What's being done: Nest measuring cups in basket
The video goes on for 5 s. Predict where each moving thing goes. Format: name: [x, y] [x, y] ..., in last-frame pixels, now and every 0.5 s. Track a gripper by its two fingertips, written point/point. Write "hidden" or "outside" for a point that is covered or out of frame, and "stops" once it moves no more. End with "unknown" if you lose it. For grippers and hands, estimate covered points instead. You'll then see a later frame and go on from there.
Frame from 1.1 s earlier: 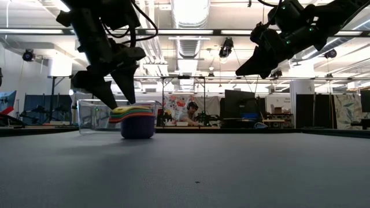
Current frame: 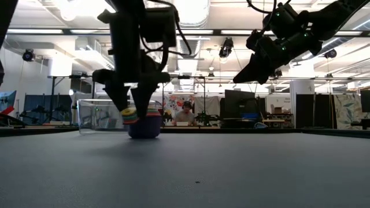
stack of colorful measuring cups: [143, 122] [144, 121] [151, 118] [154, 112] [143, 99] [132, 86] [126, 95] [124, 116] [123, 120] stops
robot's left gripper: [126, 116]/[141, 118] [122, 125]/[136, 127] [130, 126]/[140, 127] [136, 108]/[142, 107] [119, 78]/[123, 77] [110, 78]/[111, 78] [110, 97]/[111, 96] [106, 115]/[107, 115] [104, 117]/[107, 117] [109, 84]/[112, 79] [102, 38]/[102, 37]
robot's right gripper: [233, 81]/[233, 81] [232, 79]/[232, 80] [232, 79]/[232, 80] [232, 80]/[232, 80] [231, 78]/[231, 79] [229, 74]/[229, 74] [228, 73]/[229, 74] [228, 73]/[229, 74] [228, 73]/[229, 74] [228, 62]/[228, 62] [257, 24]/[256, 24]

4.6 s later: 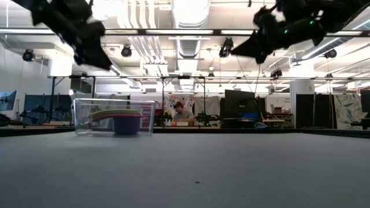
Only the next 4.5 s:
robot's left gripper: [110, 73]/[112, 68] [100, 30]/[100, 29] [92, 35]/[92, 35] [97, 54]/[97, 54] stops
robot's right gripper: [230, 52]/[230, 53] [265, 18]/[265, 18] [285, 29]/[285, 29] [280, 60]/[280, 60] [283, 78]/[283, 78] stops

